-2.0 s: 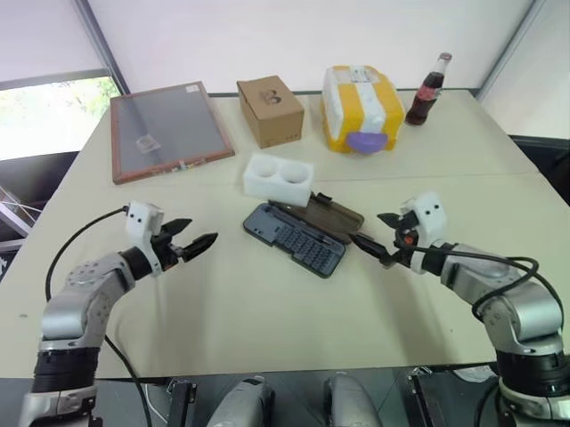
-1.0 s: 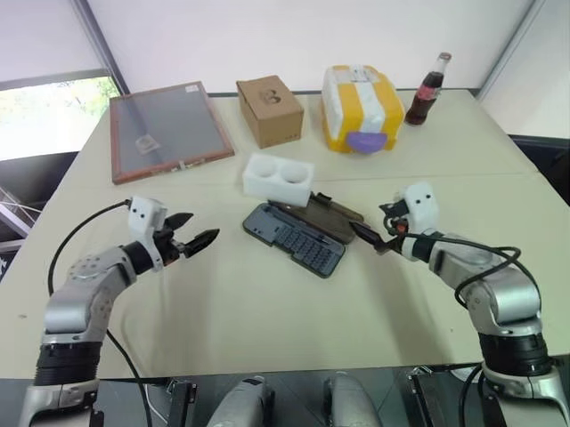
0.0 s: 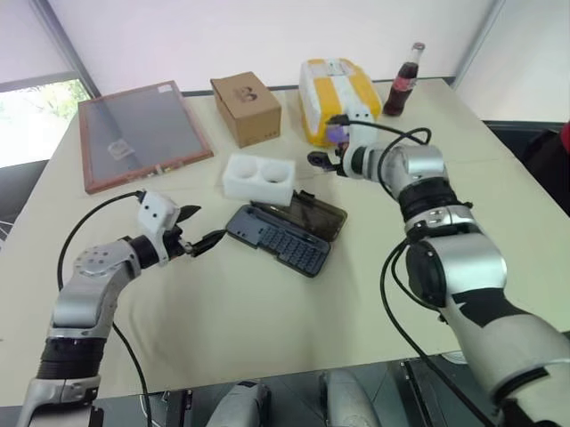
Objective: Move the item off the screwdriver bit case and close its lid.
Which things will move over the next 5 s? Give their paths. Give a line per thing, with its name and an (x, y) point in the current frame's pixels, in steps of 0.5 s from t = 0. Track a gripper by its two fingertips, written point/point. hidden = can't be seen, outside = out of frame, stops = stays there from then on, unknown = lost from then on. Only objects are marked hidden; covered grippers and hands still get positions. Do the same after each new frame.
white foam block with two holes: (258, 179) (261, 181) (267, 186) (343, 142) (434, 184) (435, 184) (437, 184) (435, 183) (432, 185) (425, 182) (425, 182)
screwdriver bit case with translucent lid: (286, 229) (286, 229) (286, 229) (294, 227) (291, 225) (292, 225) (293, 225) (289, 225) (287, 221) (289, 266) (285, 276)
left gripper: (201, 207)/(227, 230) (194, 194)/(221, 217) (191, 193)/(220, 215) (194, 197)/(223, 219) (216, 197)/(241, 221) (220, 205)/(242, 230) (224, 213)/(244, 240) (216, 222)/(235, 249) (210, 222)/(231, 248) (218, 239)/(232, 272) (223, 242)/(240, 274)
right gripper: (310, 156)/(308, 159) (287, 162)/(285, 167) (281, 185)/(280, 189) (365, 134)/(363, 139) (446, 180)/(446, 184) (406, 180)/(397, 192) (367, 180)/(347, 200) (339, 184)/(321, 208) (326, 205)/(324, 209) (309, 220)/(309, 222) (303, 223)/(305, 239)

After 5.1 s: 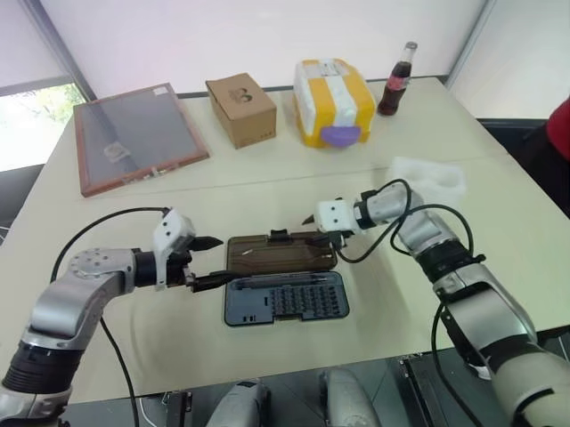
white foam block with two holes: (425, 182) (432, 184) (441, 187) (439, 186) (439, 188) (436, 191) (440, 191) (443, 191) stops
screwdriver bit case with translucent lid: (284, 278) (290, 277) (294, 277) (293, 277) (293, 277) (292, 277) (294, 272) (293, 265) stops
left gripper: (224, 242)/(241, 275) (238, 249)/(250, 278) (257, 284)/(260, 290) (253, 292)/(255, 296) (253, 293)/(254, 297) (251, 294)/(253, 298) (253, 293)/(255, 297) (256, 283)/(257, 286) (256, 256)/(257, 259) (257, 229)/(256, 232) (260, 223)/(259, 226)
right gripper: (302, 223)/(305, 242) (331, 178)/(325, 212) (334, 188)/(320, 218) (330, 196)/(317, 221) (319, 218)/(312, 239) (314, 232)/(312, 235) (316, 224)/(315, 228) (319, 217)/(318, 225) (322, 210)/(319, 232) (325, 203)/(320, 239) (361, 221)/(351, 263)

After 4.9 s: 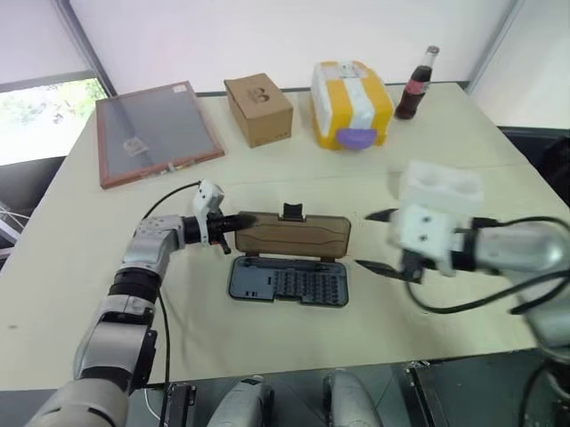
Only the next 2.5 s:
screwdriver bit case with translucent lid: (290, 258) (293, 279) (294, 278) (289, 277) (285, 277) (282, 277)
left gripper: (257, 218)/(256, 222) (273, 241)/(274, 245) (297, 217)/(297, 221) (290, 230)/(290, 234) (284, 244)/(282, 247) (281, 252)/(278, 255)
right gripper: (364, 218)/(354, 261) (350, 231)/(336, 270) (287, 310)/(286, 314) (282, 303)/(280, 308) (277, 297)/(275, 302) (273, 293)/(272, 298)

